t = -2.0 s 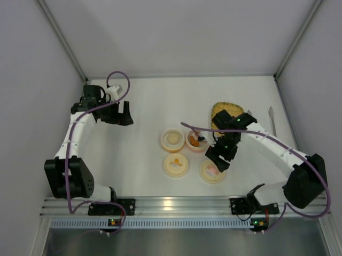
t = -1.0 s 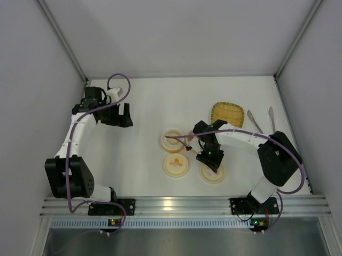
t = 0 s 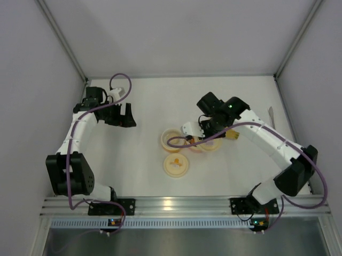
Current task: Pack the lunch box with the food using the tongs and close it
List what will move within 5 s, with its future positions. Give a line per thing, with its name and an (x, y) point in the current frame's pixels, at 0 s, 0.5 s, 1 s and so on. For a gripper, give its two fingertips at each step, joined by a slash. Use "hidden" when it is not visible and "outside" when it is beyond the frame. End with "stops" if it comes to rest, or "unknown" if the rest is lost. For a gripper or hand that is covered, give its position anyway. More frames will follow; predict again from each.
cream lid with pink tab: (209, 140) (202, 136) (198, 134) (199, 136) (198, 136) (198, 136) (197, 137) (199, 140) (197, 136) (197, 137) (198, 139)
robot's right gripper: (213, 136)/(213, 135) (201, 126)/(200, 126) (201, 129)/(201, 129) (202, 130)/(202, 130) (202, 131)/(202, 130) (201, 132)/(201, 132) (201, 132)/(200, 132) (203, 136)/(203, 136) (201, 133)/(201, 132) (200, 131)/(200, 131) (202, 134)/(202, 134)

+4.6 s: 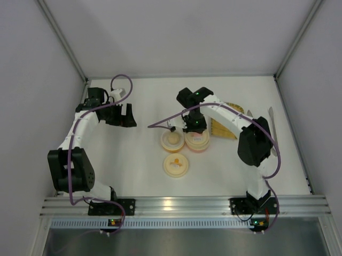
robot's right gripper: (200, 132)/(200, 132) (202, 134)/(202, 134) (201, 132)/(201, 131) (202, 135)/(202, 134) (202, 138)/(201, 132) (200, 137)/(198, 129) (201, 136)/(201, 129) (201, 136)/(201, 132) (202, 137)/(202, 134) (203, 137)/(203, 136) (202, 143)/(205, 133)

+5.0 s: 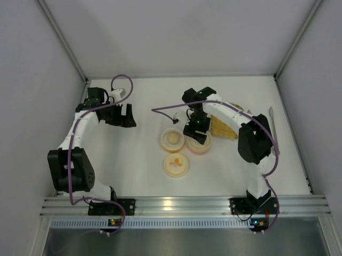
robot's left gripper: (122, 122)/(136, 125) (121, 122)/(135, 124) (121, 121)/(135, 124) (121, 121)/(135, 124) (121, 121)/(135, 124) (121, 121)/(135, 124) (121, 121)/(135, 124) (119, 120)/(134, 123) (119, 120)/(134, 123) (119, 118)/(134, 123) (157, 136)/(163, 153)
robot's right gripper: (202, 143)/(205, 133) (204, 130)/(205, 127) (202, 141)/(202, 141) (203, 139)/(203, 139) (202, 138)/(203, 137) (200, 139)/(204, 135) (198, 147)/(203, 132) (197, 144)/(203, 129) (196, 146)/(202, 132) (191, 130)/(199, 116) (220, 117)/(232, 109)

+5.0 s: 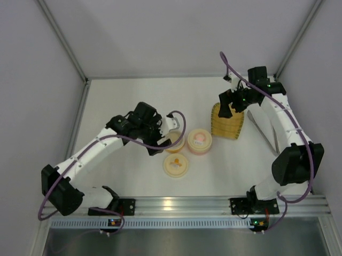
cream lid with orange tab: (176, 165) (176, 165) (176, 165) (176, 164) (178, 157) (171, 131) (170, 132) (171, 135) (172, 136) (172, 137) (173, 139)
robot's left gripper: (156, 135)/(162, 151) (172, 151)/(173, 163) (176, 157)/(176, 168) (177, 161)/(177, 168) (177, 160)/(177, 160) (171, 125)/(171, 126) (171, 130)/(171, 130) (171, 132)/(171, 133) (173, 133)/(173, 133) (174, 135)/(174, 135) (174, 136)/(174, 136)
robot's right gripper: (219, 116)/(231, 107) (224, 119)/(237, 113) (224, 120)/(236, 115) (223, 121)/(236, 116) (223, 122)/(235, 117) (223, 122)/(236, 117) (223, 122)/(237, 117) (226, 119)/(241, 115) stops

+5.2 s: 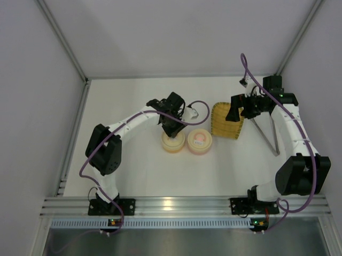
robot's left gripper: (173, 134)/(175, 137) (170, 131)/(174, 138) (165, 136)/(171, 145) (165, 135)/(172, 144) (169, 128)/(175, 137) (167, 133)/(174, 142) (170, 125)/(174, 133) (170, 132)/(173, 138) (171, 132)/(174, 137) (173, 135)/(173, 136) (173, 138)/(173, 139)

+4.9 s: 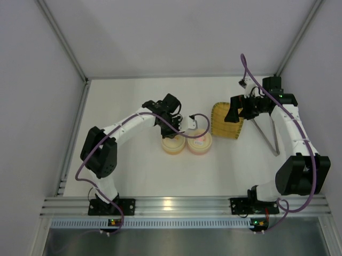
robot's left gripper: (173, 137)/(173, 138) (172, 138)/(171, 144) (168, 126)/(172, 131) (162, 136)/(177, 140) (167, 137)/(183, 139) (167, 142)/(183, 143) (165, 143)/(177, 143) (162, 137)/(174, 141) (163, 138)/(175, 142) stops

